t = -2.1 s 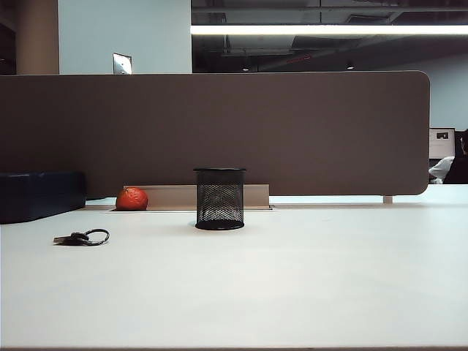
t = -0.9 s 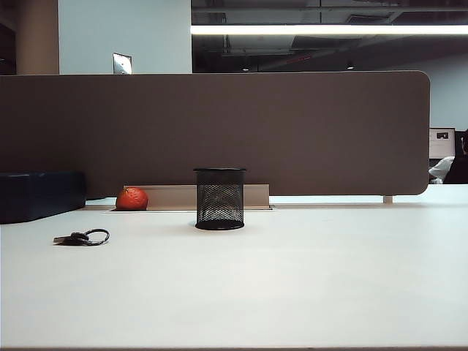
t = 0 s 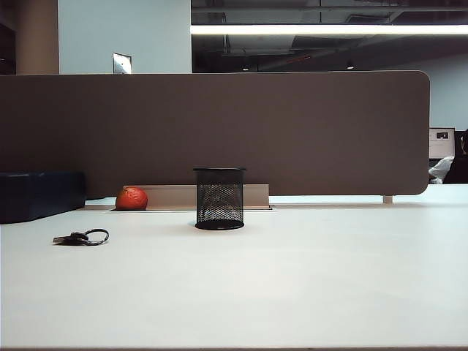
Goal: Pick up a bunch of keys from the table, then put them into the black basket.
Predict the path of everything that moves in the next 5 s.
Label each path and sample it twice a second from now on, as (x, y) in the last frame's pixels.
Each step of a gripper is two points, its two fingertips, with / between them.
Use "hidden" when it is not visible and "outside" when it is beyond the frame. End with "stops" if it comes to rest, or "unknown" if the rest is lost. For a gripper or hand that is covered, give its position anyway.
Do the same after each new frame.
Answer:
robot's left gripper: outside outside outside (42, 58)/(65, 15) (64, 150)/(94, 95) (74, 187)/(104, 137) (96, 194)/(124, 148) (97, 218)/(128, 172) (94, 233)/(127, 188) (93, 242)/(126, 198) (94, 239)/(111, 219)
robot's right gripper: outside outside outside outside outside/(463, 25) outside/(457, 28) outside/(454, 25) outside/(453, 24) outside/(452, 22) outside/(442, 11) outside/(443, 12)

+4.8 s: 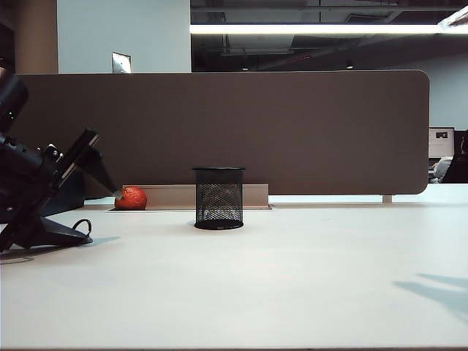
bunch of keys: (75, 234) (81, 235) (84, 236) (85, 236) (78, 236) (78, 235) (102, 229) (114, 225) (129, 215) (147, 143) (173, 71)
robot's left gripper: (90, 241)/(121, 202) (101, 231)/(105, 227) (103, 229)/(103, 228) (96, 236)/(107, 222) (89, 242)/(114, 214) (90, 245)/(114, 217) (101, 232)/(102, 231) (105, 228)/(106, 227) (124, 205)/(125, 203) (138, 131)/(138, 130) (163, 58)/(163, 57)

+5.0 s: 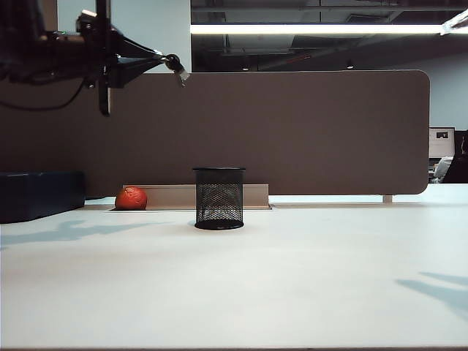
bunch of keys: (174, 69) (191, 83) (208, 106) (209, 140) (210, 151) (211, 161) (214, 171) (216, 196) (219, 220) stops
robot's left gripper: (164, 58)/(164, 56) (184, 71)/(185, 70) (207, 95)/(208, 94) (209, 132)/(210, 131) (209, 142)/(210, 141) (209, 152)/(210, 151) (212, 153)/(215, 151) (210, 117)/(210, 117) (132, 41)/(132, 41) outside outside
robot's right gripper: outside/(445, 14) outside outside/(443, 1) outside/(441, 7) outside/(436, 17) outside/(435, 17) outside/(435, 17) outside/(435, 12) outside outside outside

